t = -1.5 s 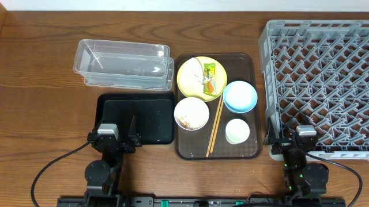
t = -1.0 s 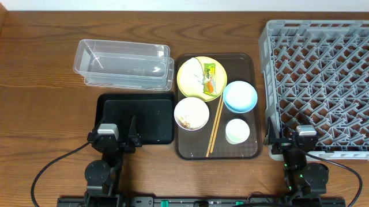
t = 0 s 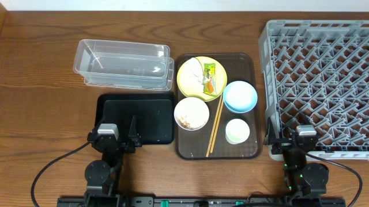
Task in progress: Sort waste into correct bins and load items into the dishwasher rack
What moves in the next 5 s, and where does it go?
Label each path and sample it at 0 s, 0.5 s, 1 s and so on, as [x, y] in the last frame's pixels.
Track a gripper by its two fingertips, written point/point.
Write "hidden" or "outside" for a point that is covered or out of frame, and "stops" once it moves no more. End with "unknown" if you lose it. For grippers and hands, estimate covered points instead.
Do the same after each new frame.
crumpled white napkin: [193, 72] [193, 72] [193, 72] [193, 72] [193, 72] [193, 72] hidden hidden hidden [156, 62] [139, 67]
robot's left gripper: [104, 118]/[133, 118] [105, 118]/[133, 118] [104, 120]/[133, 118] [113, 121]/[141, 119] [123, 103]/[148, 102] [160, 56]/[184, 61] [184, 59]/[205, 65] [187, 70]/[201, 74] [191, 74]/[191, 75] [153, 55]/[154, 55] [134, 57]/[149, 53]
robot's right gripper: [270, 118]/[301, 117] [270, 118]/[301, 117] [275, 115]/[307, 116] [273, 107]/[305, 109] [268, 104]/[299, 105] stops

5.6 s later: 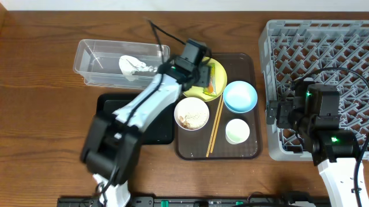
green and orange snack wrapper: [209, 79] hidden [197, 59] [150, 66] [143, 68] stops
pinkish white bowl: [191, 113] [191, 113] [191, 113] [191, 113] [191, 113] [191, 113] [192, 114] [188, 114] [167, 108] [155, 112] [147, 119]
rice leftovers: [190, 119] [190, 119] [190, 119] [190, 119] [190, 119] [190, 119] [190, 119] [187, 120] [165, 114] [151, 117] [139, 126]
robot's left gripper: [191, 71]/[207, 74] [206, 87]/[211, 88] [188, 69]/[189, 69] [129, 66]/[131, 63] [142, 67]/[150, 61] [196, 95]/[206, 96] [206, 117]/[215, 120] [207, 120]/[208, 120] [196, 108]/[197, 108] [164, 104]/[164, 103] [154, 111]/[154, 111]

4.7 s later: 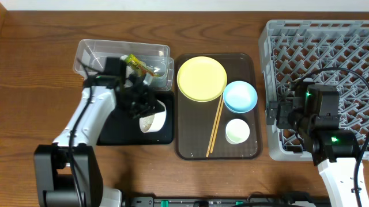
pinkish white bowl: [152, 116] [144, 120] [147, 117] [150, 114] [150, 111] [150, 108] [163, 111] [180, 117] [197, 122] [201, 122] [201, 122]
rice leftovers: [148, 121] [133, 129] [134, 128] [136, 128] stops
robot's left gripper: [163, 109]/[163, 109] [147, 110]/[147, 110] [148, 102]/[148, 101] [148, 100]/[147, 100] [146, 96]/[146, 95] [146, 95]/[146, 94] [182, 105]/[182, 105] [210, 117]/[211, 118] [210, 119]/[218, 123] [222, 113]/[229, 117] [225, 127]/[226, 127]

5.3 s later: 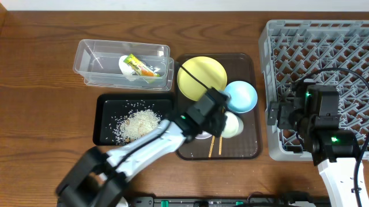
white cup: [231, 125] [211, 86] [218, 88] [223, 90] [223, 90] [227, 90] [259, 85] [312, 102] [327, 112] [325, 116] [324, 120]
robot's left gripper: [221, 117]/[222, 117] [199, 70]/[200, 70] [214, 88]/[214, 88] [218, 92]/[218, 91] [217, 91]/[218, 91] [202, 97]/[208, 95] [157, 99]/[166, 98] [132, 100]/[142, 99] [131, 100]/[142, 99] stops
robot's right gripper: [270, 105]/[301, 106] [241, 105]/[263, 96] [225, 100]/[231, 77] [223, 100]/[226, 80] [223, 98]/[226, 83] [224, 94]/[231, 85] [251, 90]/[267, 85] [317, 98]/[337, 104] [324, 114]/[341, 122] [312, 112]/[337, 125] [292, 79]/[315, 85]

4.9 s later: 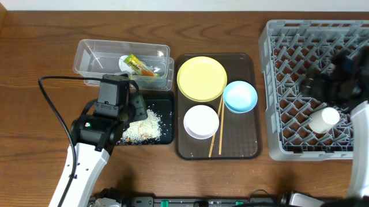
light blue bowl: [240, 97] [240, 97] [239, 97] [248, 81] [277, 44] [305, 27] [310, 32] [306, 38] [309, 36] [307, 37] [297, 44]
robot's right gripper: [301, 84]/[323, 92] [252, 83]/[270, 82] [251, 95]/[258, 95] [256, 92]/[256, 92] [305, 38]/[305, 38] [323, 22]/[323, 22] [319, 37]/[319, 37] [315, 43]/[315, 43] [322, 35]/[322, 35] [316, 42]/[316, 42] [309, 46]/[309, 46]

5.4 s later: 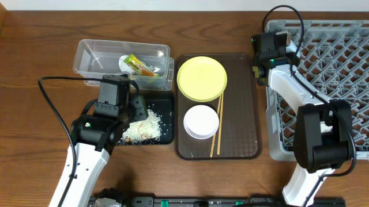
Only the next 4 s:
pinkish white bowl: [201, 122] [201, 122] [202, 122] [202, 122] [216, 92] [275, 38] [339, 30] [345, 35] [336, 41]
robot's left gripper: [129, 103]/[143, 101] [127, 106]/[141, 103] [120, 111]/[134, 107] stops
robot's right gripper: [289, 61]/[298, 60] [251, 67]/[273, 64] [216, 110]/[228, 107] [216, 118]/[217, 118] [227, 96]/[227, 96] [305, 30]/[305, 30] [357, 28]/[357, 28] [353, 44]/[353, 44] [338, 43]/[338, 43]

